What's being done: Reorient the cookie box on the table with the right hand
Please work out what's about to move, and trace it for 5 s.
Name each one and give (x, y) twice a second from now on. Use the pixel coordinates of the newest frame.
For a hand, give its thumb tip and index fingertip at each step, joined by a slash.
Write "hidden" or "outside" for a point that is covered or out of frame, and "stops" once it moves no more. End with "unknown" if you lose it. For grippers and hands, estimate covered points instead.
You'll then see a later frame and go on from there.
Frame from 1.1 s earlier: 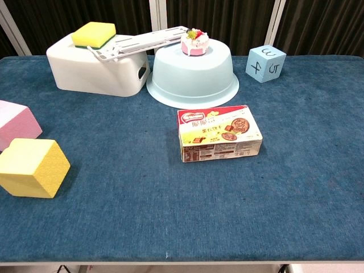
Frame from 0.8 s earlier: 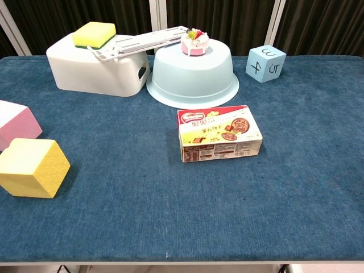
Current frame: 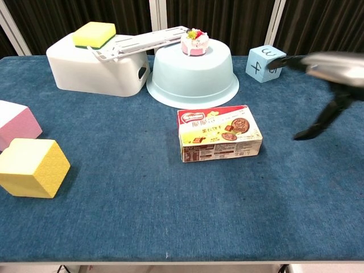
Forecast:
cookie box: (219, 134) (219, 134) (219, 134) (216, 128) (223, 104) (238, 89) (250, 106) (250, 110) (245, 109) (249, 110) (249, 110)
right robot hand: (295, 138)/(268, 67) (217, 152)/(197, 93) (202, 157)/(185, 103) (196, 151)/(185, 100) (204, 114)/(208, 62) (228, 86)/(240, 45) (245, 108)/(249, 61) (266, 117)/(259, 56) (285, 112)/(270, 43) (275, 100)/(252, 32) (242, 115)/(217, 56)

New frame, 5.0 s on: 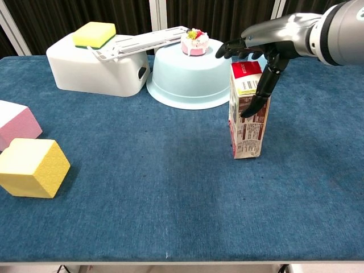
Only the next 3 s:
cookie box: (249, 110) (244, 102) (233, 87) (223, 93) (224, 118) (231, 133) (231, 133)
right robot hand: (242, 115)/(217, 56) (237, 104)/(222, 68) (232, 83)/(224, 56) (234, 90)/(225, 57) (241, 124)/(232, 82) (276, 137)/(265, 76) (346, 105)/(332, 35)

